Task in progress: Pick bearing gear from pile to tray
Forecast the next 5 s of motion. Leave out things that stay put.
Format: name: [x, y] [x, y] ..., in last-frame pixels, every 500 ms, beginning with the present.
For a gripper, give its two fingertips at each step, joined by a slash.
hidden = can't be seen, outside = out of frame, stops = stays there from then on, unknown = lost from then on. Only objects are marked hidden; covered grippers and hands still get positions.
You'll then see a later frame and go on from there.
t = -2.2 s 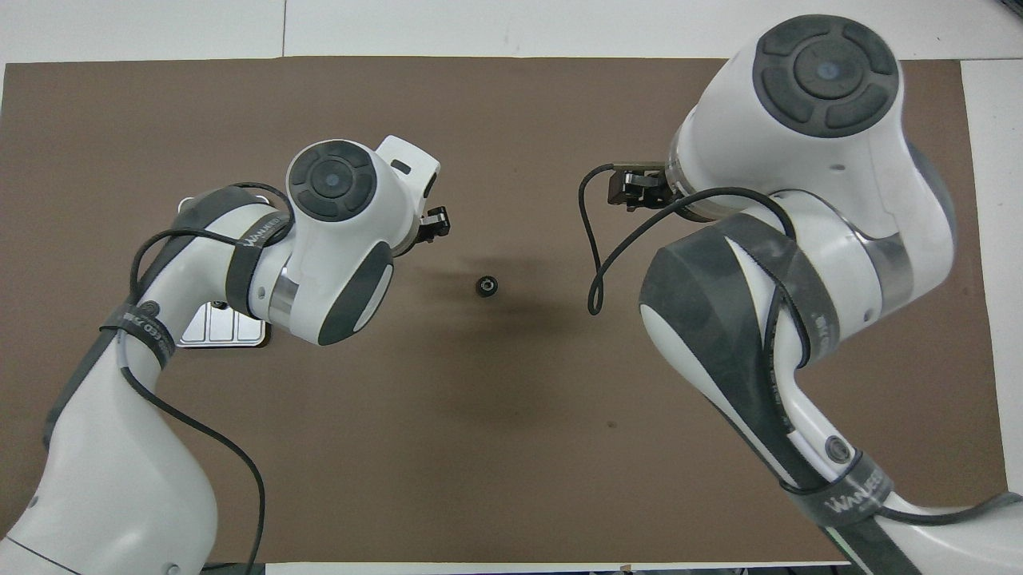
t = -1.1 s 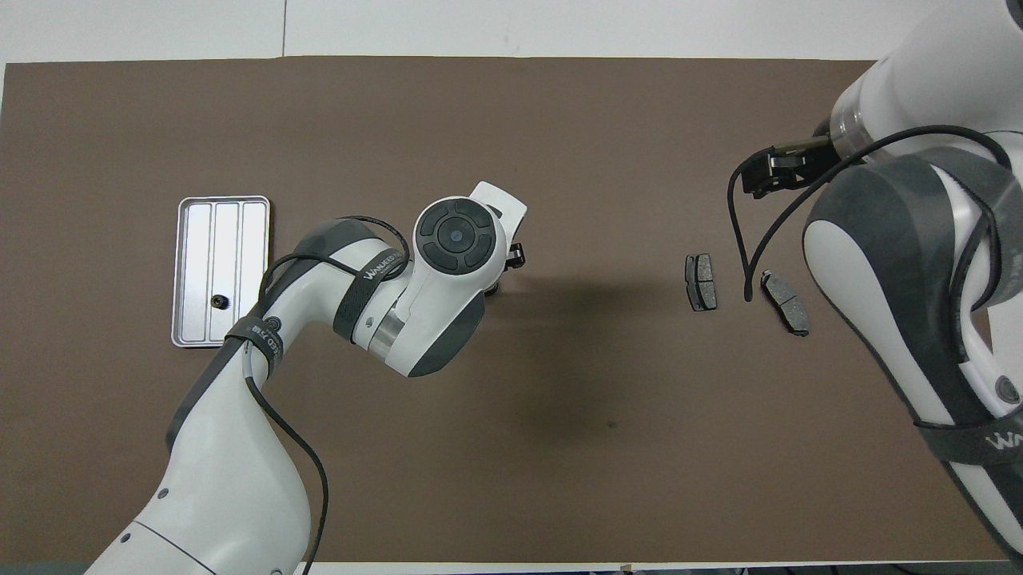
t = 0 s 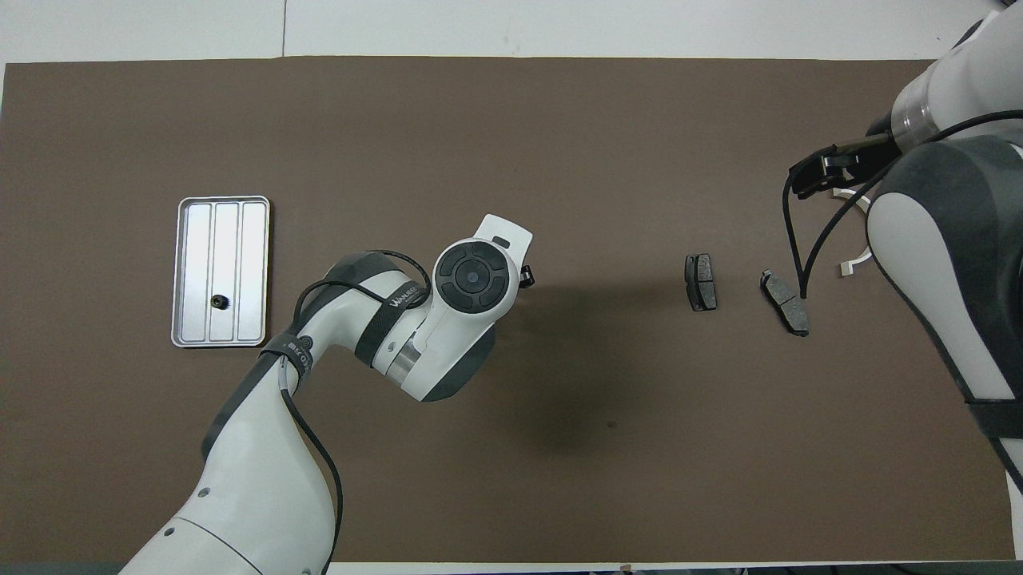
black bearing gear: hidden hidden hidden hidden hidden hidden hidden hidden [337, 198] [167, 198] [208, 241]
robot's left gripper: [507, 284]/[464, 300] [504, 282]/[462, 298] [499, 276]/[458, 290] [501, 275]/[459, 290] [504, 274]/[462, 288] [502, 270]/[464, 283] [494, 270]/[466, 279] [476, 248]/[460, 254] [310, 177]/[289, 183] [158, 185]/[138, 189] [217, 227]/[199, 228]
robot's right gripper: [882, 179]/[802, 190] [882, 179]/[802, 190] [877, 181]/[799, 191] [880, 179]/[798, 188] [907, 186]/[820, 193] [947, 208]/[856, 213] [957, 232]/[862, 240] [948, 234]/[856, 242] [938, 243]/[849, 249] [941, 260]/[851, 267] [941, 260]/[851, 267]

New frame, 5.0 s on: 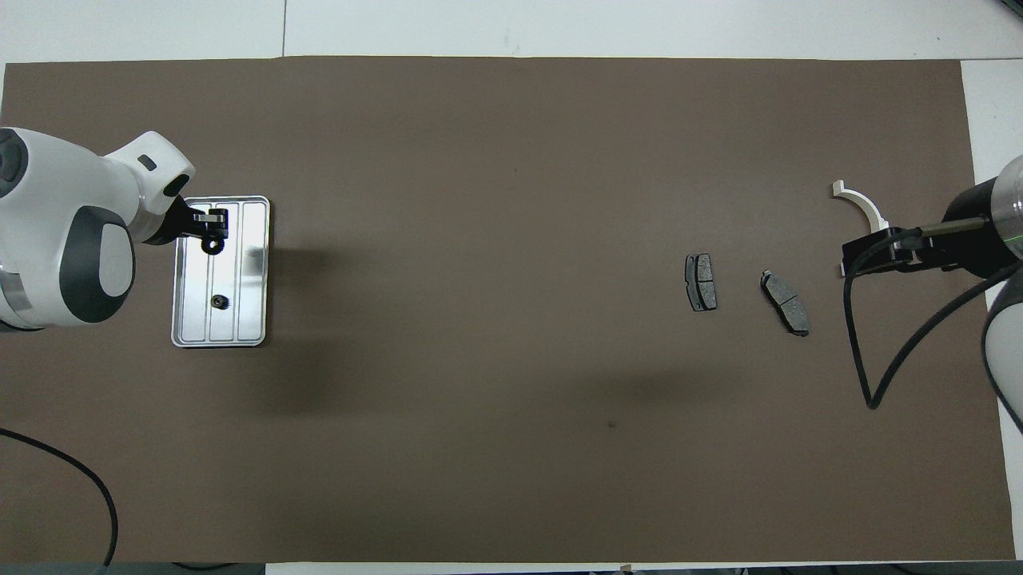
black bearing gear: [213, 244] [225, 255] [224, 262] stops
robot's left gripper: [219, 229]/[201, 230] [234, 242]/[217, 242] [230, 249]/[213, 248] [230, 253]/[214, 251] [230, 253]/[212, 251] [231, 236]/[174, 232] [180, 200]/[112, 197] [105, 212]/[25, 213] [94, 290]/[8, 296] [131, 314]/[43, 323] [112, 301]/[22, 310]

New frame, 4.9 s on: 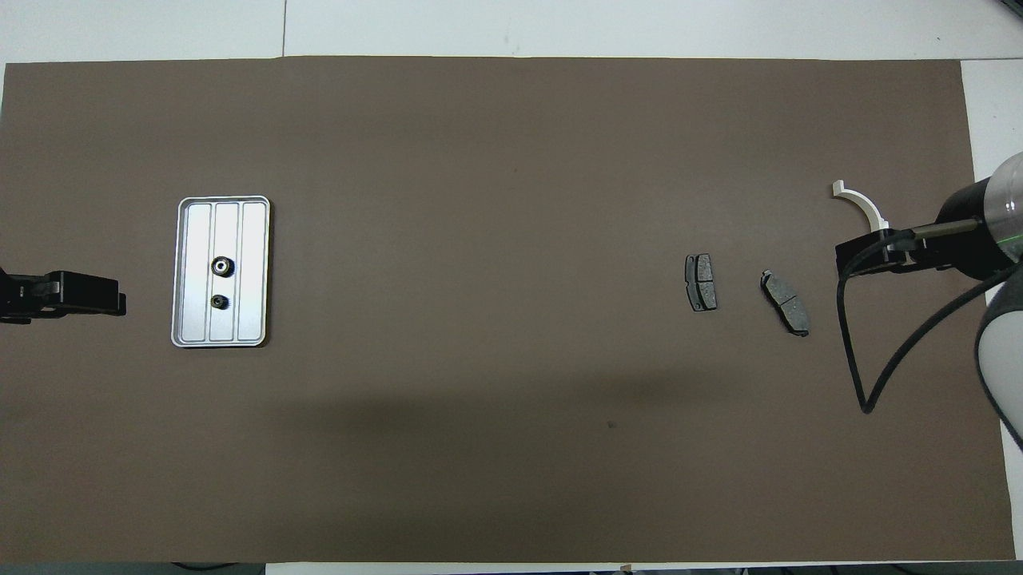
robot's left gripper: [112, 302]/[22, 312] [119, 293]/[29, 301] [129, 283]/[41, 290] [125, 267]/[37, 275] [126, 263]/[40, 271] [129, 246]/[45, 253] [117, 237]/[30, 242] [114, 240]/[26, 246] [95, 249]/[3, 256] [92, 250]/outside [88, 251]/outside

